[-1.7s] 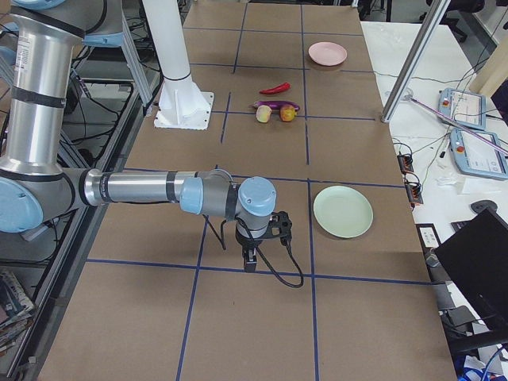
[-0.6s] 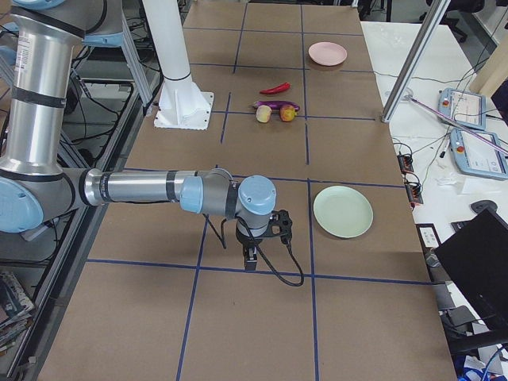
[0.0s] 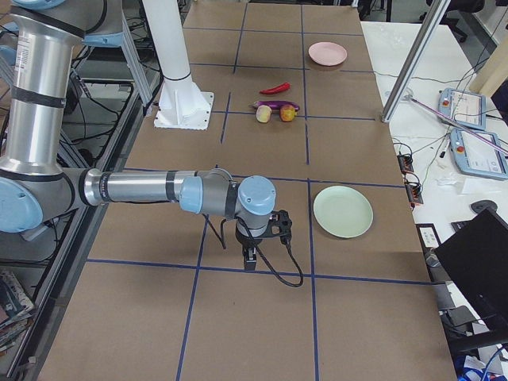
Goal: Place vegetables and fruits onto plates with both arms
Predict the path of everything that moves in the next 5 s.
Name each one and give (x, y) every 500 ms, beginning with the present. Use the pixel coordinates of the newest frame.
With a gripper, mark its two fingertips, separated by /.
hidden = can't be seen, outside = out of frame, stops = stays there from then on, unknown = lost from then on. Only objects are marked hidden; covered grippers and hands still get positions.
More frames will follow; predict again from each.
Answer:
pale yellow-pink peach: (264, 113) (264, 113) hidden hidden (264, 113) (264, 113) (264, 113) (264, 113) (269, 112) (275, 111) (282, 113)
robot's left gripper: outside outside outside outside outside outside outside outside outside outside (276, 12)/(271, 17)
robot's right gripper: (246, 236)/(248, 264) (247, 234)/(249, 262) (252, 217)/(254, 244) (277, 171)/(274, 195) (287, 114)/(281, 131) (274, 98)/(269, 112) (273, 96)/(270, 109) (272, 104)/(270, 115) (268, 109)/(266, 120) (269, 107)/(267, 117) (288, 105)/(286, 117)

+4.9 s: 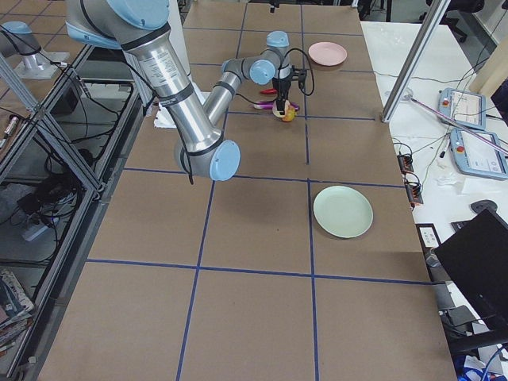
pale yellow-pink peach: (279, 110) (304, 142) (328, 174) (337, 194) (339, 207) (339, 217) stops
purple eggplant: (276, 106) (276, 106) (276, 106) (276, 106) (276, 106) (281, 99) (296, 82) (311, 64) (325, 50) (331, 46) (332, 47)
robot's left gripper: (276, 9)/(271, 14) (275, 36)/(269, 42) (277, 68)/(273, 76) (282, 89)/(279, 98) (281, 98)/(279, 108) (277, 103)/(275, 110) (283, 98)/(283, 102) (306, 68)/(307, 70) (326, 46)/(328, 49) (329, 44)/(331, 47) (330, 39)/(335, 47)
robot's right gripper: (286, 104)/(283, 115) (308, 127)/(308, 140) (332, 162)/(335, 177) (344, 193)/(348, 209) (345, 207)/(349, 224) (343, 209)/(347, 226) (342, 205)/(346, 224) (343, 174)/(347, 193) (316, 124)/(313, 141) (295, 104)/(287, 119) (290, 95)/(282, 109)

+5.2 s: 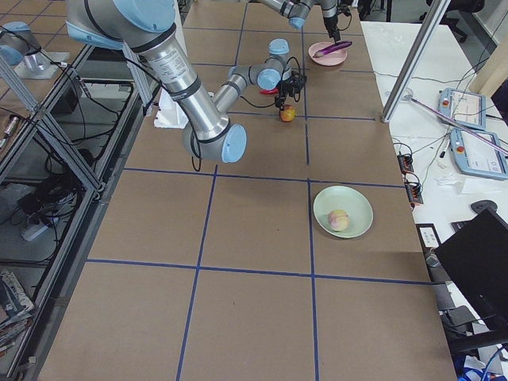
red-yellow pomegranate: (287, 113) (289, 113) (290, 114) (303, 130) (322, 152) (341, 175) (343, 192) (341, 207) (342, 208) stops
red chili pepper: (275, 89) hidden hidden hidden hidden (275, 89) (275, 89) (276, 89) (288, 78) (300, 67) (312, 57)
robot's left gripper: (330, 39)/(336, 46) (328, 38)/(334, 45) (324, 46)/(331, 52) (309, 66)/(317, 71) (288, 77)/(297, 83) (276, 81)/(284, 88) (274, 83)/(282, 90) (273, 85)/(280, 92) (276, 88)/(281, 93) (290, 80)/(292, 82) (314, 55)/(316, 57)
robot's right gripper: (290, 98)/(282, 110) (289, 106)/(282, 118) (290, 110)/(284, 121) (305, 110)/(301, 120) (330, 130)/(327, 141) (342, 167)/(341, 180) (347, 196)/(346, 209) (345, 197)/(345, 214) (344, 182)/(343, 200) (338, 172)/(336, 190) (320, 166)/(318, 186)

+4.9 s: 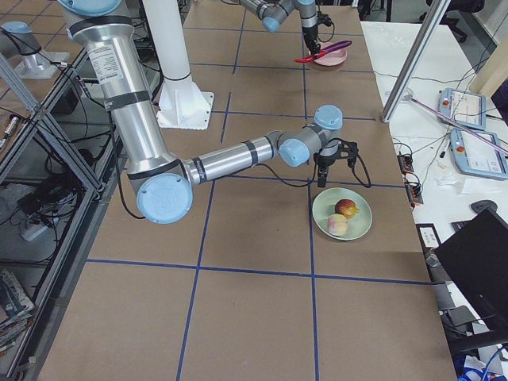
red chili pepper: (311, 57) (323, 58) (332, 59) stops
robot's left gripper: (312, 57)/(314, 60) (329, 48)/(331, 50) (334, 48)/(338, 52) (326, 39)/(331, 46) (301, 23)/(304, 29) outside/(275, 6) outside outside outside outside outside
robot's right gripper: (323, 167)/(321, 186) (300, 163)/(297, 183) (294, 157)/(290, 178) (289, 161)/(285, 182) (282, 192)/(281, 216) (261, 224)/(263, 252) (247, 232)/(248, 261) (237, 229)/(237, 258) (234, 227)/(234, 255) (232, 229)/(233, 257) (230, 230)/(230, 259)

